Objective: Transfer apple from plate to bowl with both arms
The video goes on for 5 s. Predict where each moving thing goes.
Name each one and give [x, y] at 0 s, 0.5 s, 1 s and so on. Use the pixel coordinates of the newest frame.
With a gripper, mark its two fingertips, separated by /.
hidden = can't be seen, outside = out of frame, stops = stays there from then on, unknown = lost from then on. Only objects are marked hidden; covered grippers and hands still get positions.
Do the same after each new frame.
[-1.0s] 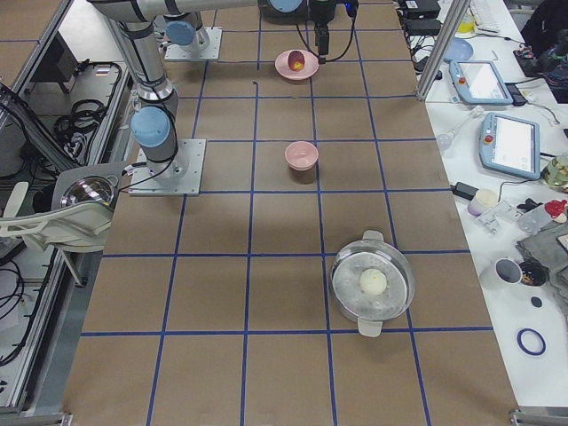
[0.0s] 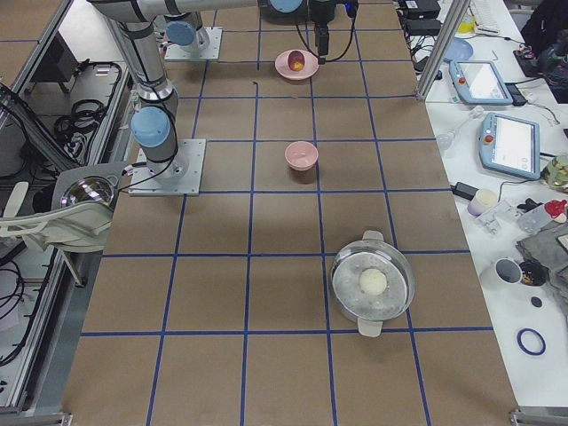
small pink bowl: [302, 155] [302, 155] [302, 155] [302, 155] [302, 155] [301, 155] [300, 154] [299, 147] [297, 131] [295, 115] [295, 108]
left gripper: outside outside outside outside outside outside outside [300, 61]/[299, 54] [303, 54]/[302, 47] [305, 47]/[304, 40] [305, 54]/[304, 47]
right gripper: [322, 63]/[321, 54] [323, 70]/[322, 61] [321, 95]/[321, 86] [318, 120]/[319, 111] [315, 141]/[317, 132] [310, 151]/[312, 144] [305, 161]/[307, 156] [302, 160]/[303, 155] [300, 143]/[301, 139] [298, 127]/[299, 122] [303, 105]/[303, 99]

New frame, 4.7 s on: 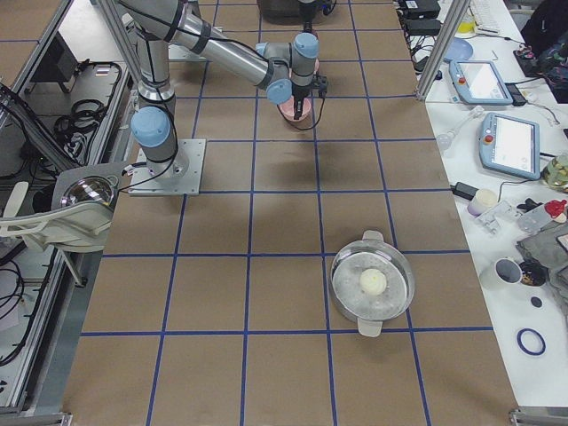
red-yellow apple: hidden hidden [300, 78] [298, 90] [296, 106] stops
left gripper: [306, 44]/[305, 37] [303, 61]/[303, 54] [301, 79]/[300, 71] [299, 95]/[298, 87] [298, 111]/[296, 103] [299, 97]/[297, 89] [299, 83]/[298, 76] [299, 75]/[298, 68] outside outside outside
right gripper: [297, 120]/[298, 115] [307, 93]/[307, 87] [316, 67]/[316, 59] [319, 59]/[319, 51] stops

